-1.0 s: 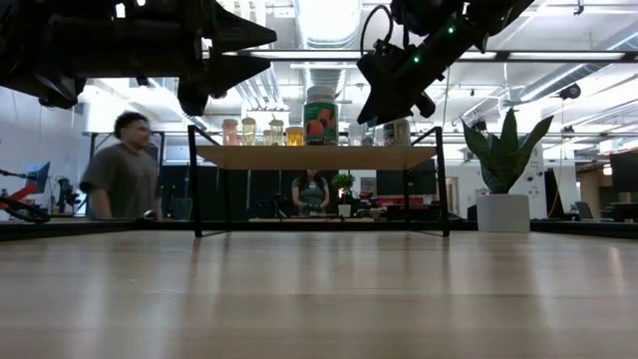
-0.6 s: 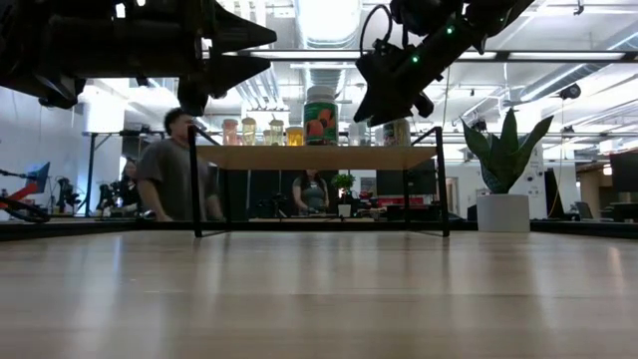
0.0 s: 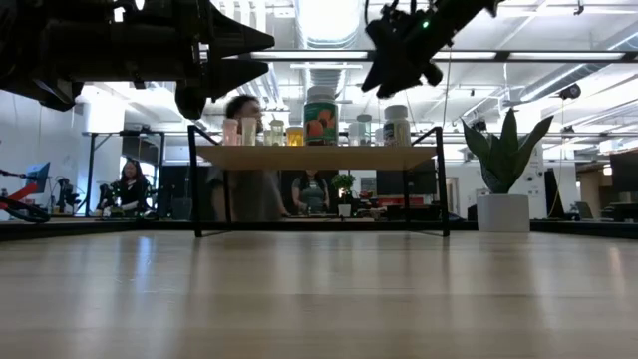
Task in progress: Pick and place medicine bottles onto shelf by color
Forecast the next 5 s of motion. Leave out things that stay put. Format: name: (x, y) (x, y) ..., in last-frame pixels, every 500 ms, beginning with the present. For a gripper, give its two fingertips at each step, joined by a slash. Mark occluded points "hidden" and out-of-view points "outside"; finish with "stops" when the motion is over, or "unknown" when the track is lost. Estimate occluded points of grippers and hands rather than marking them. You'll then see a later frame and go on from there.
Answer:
robot's left gripper: (266, 66)/(271, 43) (236, 33)/(238, 9) (197, 30)/(196, 11) (180, 50)/(178, 36) (156, 44)/(153, 29) (159, 72)/(158, 69) (155, 89)/(155, 89) (147, 85)/(147, 85) (132, 81)/(132, 81) (117, 89)/(117, 89) (118, 86)/(118, 86)
robot's right gripper: (363, 96)/(375, 101) (397, 21)/(402, 33) (441, 28)/(440, 42) (467, 13)/(462, 25) (488, 4)/(488, 5) (515, 14)/(515, 14) (511, 68)/(511, 68) (516, 90)/(516, 90) (519, 107)/(519, 107) (517, 110)/(517, 110) (514, 111)/(514, 111)

